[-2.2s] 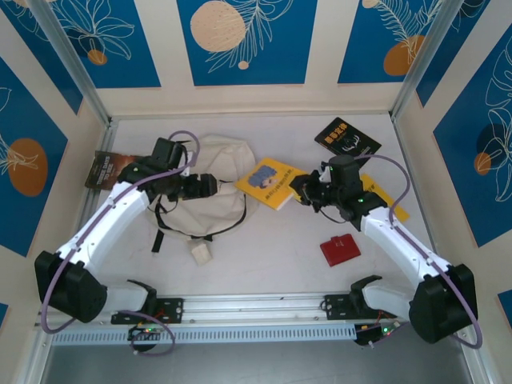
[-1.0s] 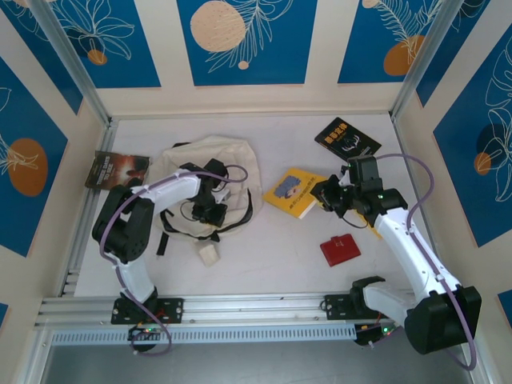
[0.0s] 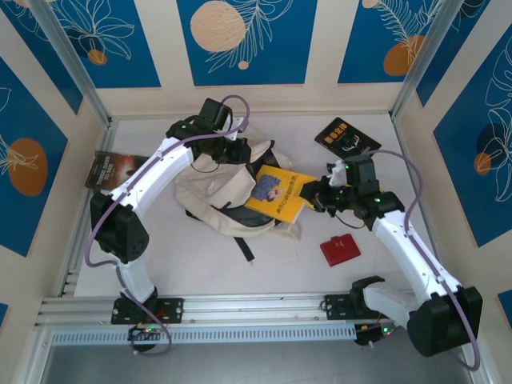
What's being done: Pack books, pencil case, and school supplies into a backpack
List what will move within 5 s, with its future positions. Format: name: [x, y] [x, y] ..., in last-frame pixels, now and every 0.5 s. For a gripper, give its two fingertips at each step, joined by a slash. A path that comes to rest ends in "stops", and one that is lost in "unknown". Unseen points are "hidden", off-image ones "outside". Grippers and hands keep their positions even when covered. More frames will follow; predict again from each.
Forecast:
cream backpack: [234, 183] [238, 183] [240, 182] stops
yellow book with blue picture: [280, 194] [262, 177] [245, 166] hidden hidden hidden hidden hidden hidden hidden hidden
robot's left gripper: [248, 154]/[249, 154] [253, 153]/[253, 153] [256, 148]/[256, 148] [258, 147]/[258, 147] [256, 148]/[261, 148] [192, 154]/[216, 145] [133, 171]/[155, 154] [133, 167]/[154, 152] [141, 178]/[161, 164] [144, 194]/[165, 180] [133, 166]/[155, 154]
robot's right gripper: [303, 190]/[304, 192] [281, 173]/[283, 176] [259, 168]/[261, 170] [254, 163]/[260, 173] [294, 171]/[306, 186] [312, 168]/[331, 183] [300, 172]/[320, 187] [298, 174]/[318, 190] [298, 176]/[317, 192] [296, 177]/[315, 192] [294, 177]/[314, 194]

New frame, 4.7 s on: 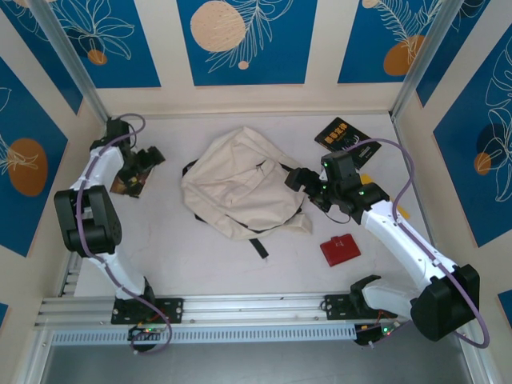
dark brown book: [120, 174] [120, 174] [120, 174] [121, 177] [131, 189] [154, 213] [162, 220] [171, 227] [174, 230] [175, 230] [179, 226]
robot's left gripper: [135, 176]/[158, 162] [136, 167]/[155, 158] [137, 164]/[148, 159] [145, 176]/[148, 175] [158, 193]/[158, 193] [188, 218]/[188, 218] [202, 231]/[212, 228] [159, 226]/[178, 216] [153, 248]/[172, 235] [159, 252]/[177, 239] [167, 249]/[182, 238]
robot's right gripper: [295, 176]/[315, 192] [294, 177]/[314, 194] [292, 180]/[312, 195] [291, 180]/[311, 196] [291, 179]/[311, 195] [286, 184]/[306, 199] [275, 191]/[296, 204] [222, 208]/[243, 210] [205, 227]/[218, 225] [209, 231]/[217, 229] [214, 230]/[218, 230]

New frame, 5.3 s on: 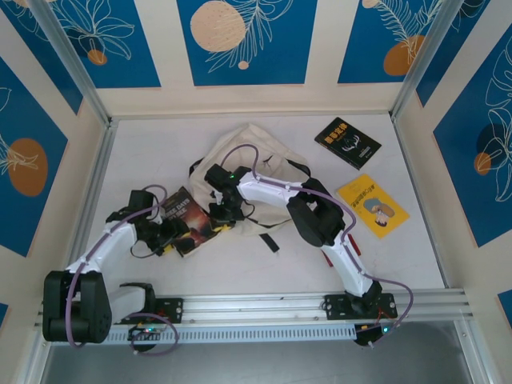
dark brown book: [183, 222] [185, 210] [181, 190] [178, 171] [178, 155] [190, 151] [202, 146] [217, 146] [236, 152] [315, 162] [353, 178]
robot's left gripper: [171, 242]/[185, 231] [182, 222]/[189, 214] [181, 219]/[183, 217] [164, 199]/[166, 197] [183, 162]/[184, 161] [207, 150]/[207, 148] [212, 153]/[213, 151] [213, 152]/[213, 150] [206, 172]/[218, 156] [240, 183]/[263, 183] [290, 198]/[307, 205]
robot's right gripper: [219, 227]/[223, 226] [220, 227]/[223, 227] [218, 228]/[223, 228] [216, 194]/[235, 199] [243, 168]/[254, 187] [240, 146]/[241, 171] [233, 147]/[233, 164] [236, 148]/[236, 156] [260, 156]/[260, 158] [332, 170]/[333, 173] [366, 188]/[367, 190]

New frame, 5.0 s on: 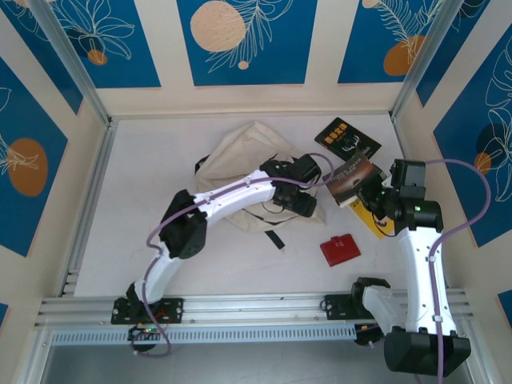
dark brown book: [353, 178] [352, 183] [352, 187] [345, 187] [321, 185] [290, 182] hidden hidden hidden hidden hidden
robot's left gripper: [289, 198]/[307, 205] [293, 203]/[305, 209] [297, 205]/[298, 206] [286, 181]/[287, 181] [273, 163]/[274, 163] [271, 161]/[271, 161] [272, 162]/[272, 163] [271, 164]/[272, 164] [264, 167]/[265, 167] [226, 175]/[227, 175] [225, 180]/[244, 180]
robot's right gripper: [366, 187]/[367, 190] [365, 195]/[367, 197] [365, 196]/[367, 199] [364, 198]/[366, 200] [331, 192]/[332, 195] [302, 186]/[303, 188] [285, 183]/[287, 185] [269, 176]/[271, 179] [279, 184]/[288, 200] [308, 199]/[324, 214] [318, 186]/[333, 201]

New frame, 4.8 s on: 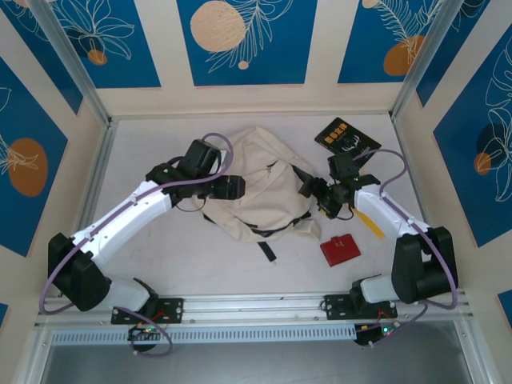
cream backpack: [256, 184] [256, 184] [249, 183] [225, 183] [215, 183] stops
yellow book with cartoon boy: [373, 206] [373, 206] [373, 206] [351, 199] [334, 196] [327, 195] [324, 195] [314, 200] stops
robot's left gripper: [218, 182]/[239, 183] [243, 182]/[255, 181] [231, 183]/[242, 181] [197, 178]/[209, 173] [191, 172]/[209, 166] [186, 172]/[211, 163] [186, 175]/[211, 166] [190, 176]/[215, 167] [223, 176]/[249, 172] [280, 179]/[301, 180] [284, 195]/[300, 195]
robot's right gripper: [310, 192]/[325, 207] [324, 185]/[339, 199] [355, 188]/[369, 203] [336, 183]/[350, 194] [289, 192]/[305, 198] [304, 168]/[316, 173] [307, 175]/[311, 177] [292, 204]/[294, 204] [313, 202]/[328, 210] [332, 204]/[344, 214] [328, 206]/[337, 214]

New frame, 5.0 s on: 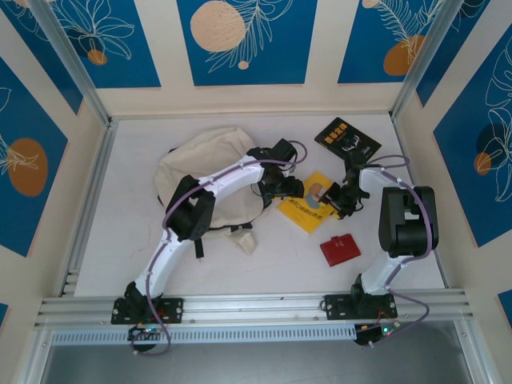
yellow book with cartoon boy: [312, 202] [306, 199] [305, 198] [310, 192] [300, 182] [281, 178] [267, 172] [257, 162] [246, 152] [241, 144] [242, 144]
robot's left gripper: [284, 195]/[300, 195] [287, 198]/[296, 199] [288, 199]/[295, 199] [283, 190]/[300, 190] [247, 154]/[272, 151] [252, 166]/[272, 161] [260, 163]/[273, 160] [258, 159]/[260, 158] [229, 144]/[231, 142] [223, 137]/[225, 134] [226, 137]/[227, 134]
robot's right gripper: [328, 206]/[337, 214] [324, 203]/[331, 209] [324, 197]/[327, 200] [328, 192]/[329, 193] [323, 178]/[324, 179] [296, 173]/[297, 173] [297, 170]/[297, 171] [300, 165]/[307, 174] [292, 165]/[298, 186] [269, 156]/[268, 182] [265, 151]/[262, 171]

